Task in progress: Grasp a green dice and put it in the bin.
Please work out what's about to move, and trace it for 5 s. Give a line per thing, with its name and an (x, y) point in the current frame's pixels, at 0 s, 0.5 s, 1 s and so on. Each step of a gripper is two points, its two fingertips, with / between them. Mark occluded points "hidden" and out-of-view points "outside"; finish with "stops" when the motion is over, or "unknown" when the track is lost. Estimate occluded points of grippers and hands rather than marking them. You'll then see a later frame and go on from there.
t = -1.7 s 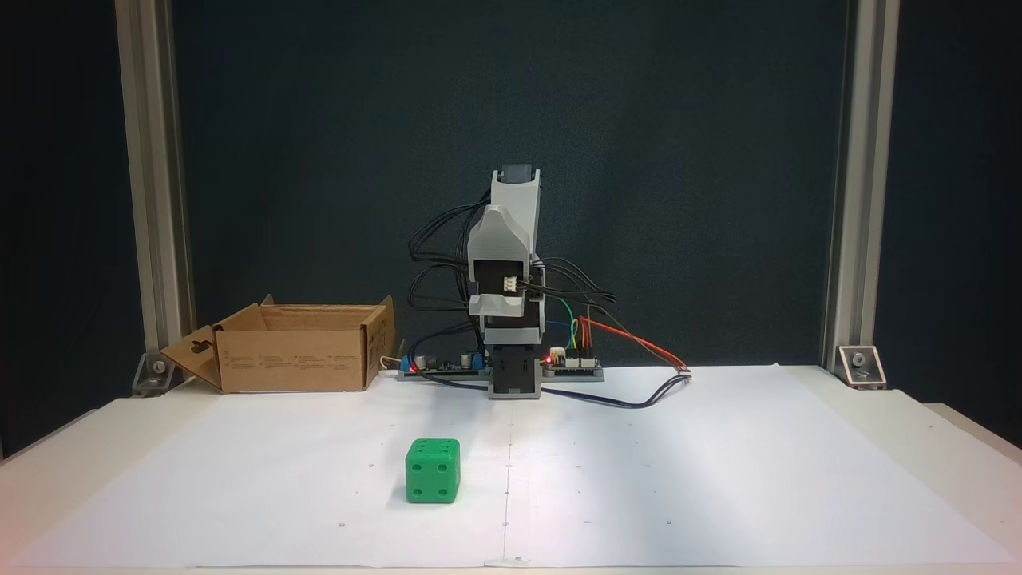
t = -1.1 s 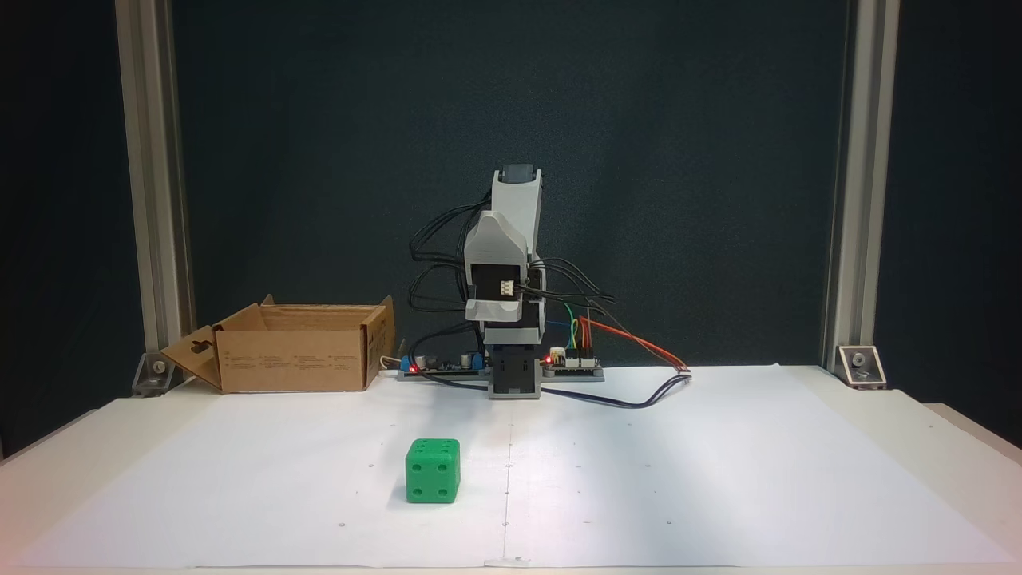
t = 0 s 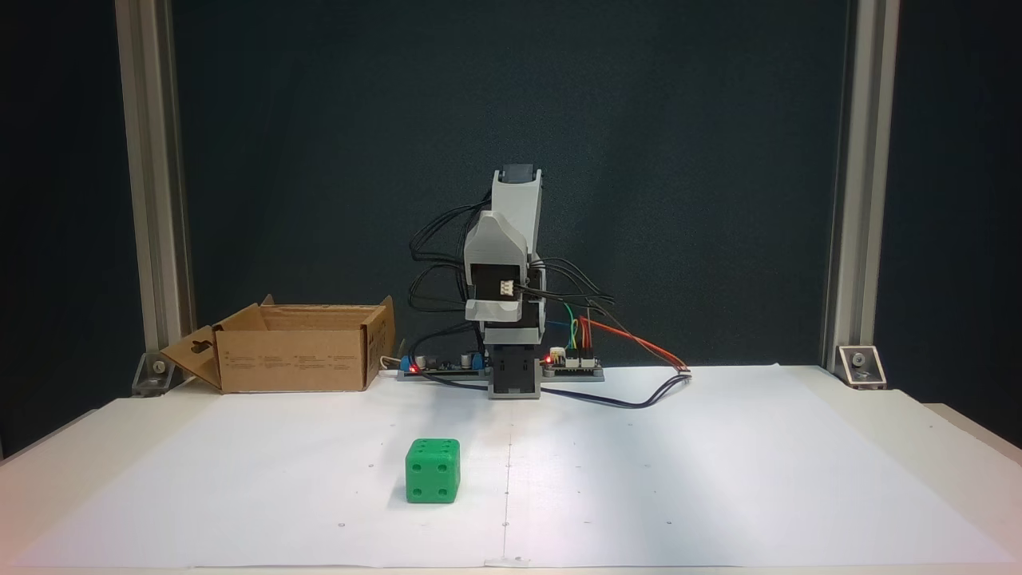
robot gripper: (489, 212)/(490, 220) (486, 230)/(489, 286) (484, 248)/(487, 351) (476, 324)/(481, 398) (463, 262)/(476, 323) (452, 295)/(467, 333) (442, 331)/(456, 346) (431, 367)/(445, 359) (422, 394)/(441, 383) (424, 402)/(443, 387) (424, 418)/(443, 404)

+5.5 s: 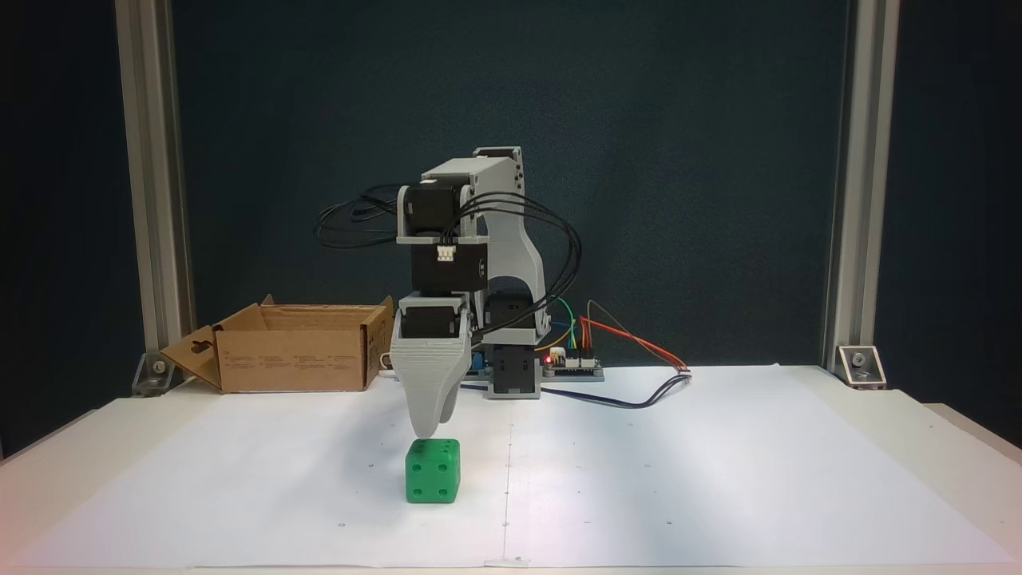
green dice: (433, 471) (433, 471) (433, 471) (433, 471) (435, 441) (440, 366) (446, 291) (347, 252) (310, 284) (309, 314) hidden
robot gripper: (423, 438)/(442, 423) (423, 473)/(442, 455) (422, 500)/(440, 476) (420, 505)/(438, 480) (423, 473)/(440, 452) (429, 391)/(447, 377) (436, 309)/(454, 302) (317, 257)/(363, 272) (277, 288)/(331, 299) (281, 319)/(333, 323) (280, 322)/(336, 327)

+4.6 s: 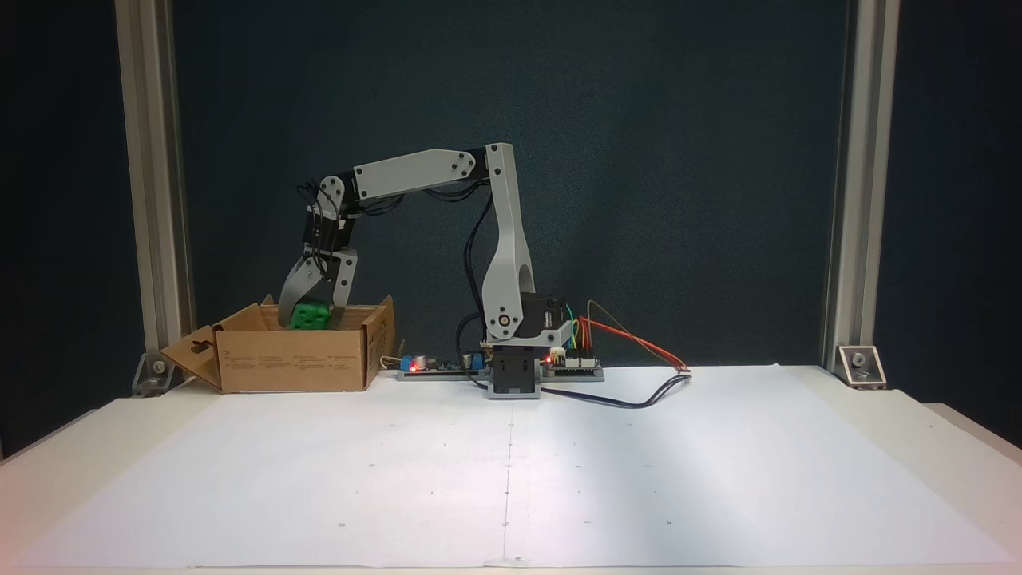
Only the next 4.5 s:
robot gripper: (283, 324)/(334, 327) (279, 321)/(337, 327) (357, 288)/(395, 321) (435, 255)/(453, 315) (513, 222)/(511, 308) (505, 193)/(505, 241) (498, 165)/(500, 174) (499, 183)/(500, 192) (499, 201)/(501, 209) (500, 219)/(501, 227)

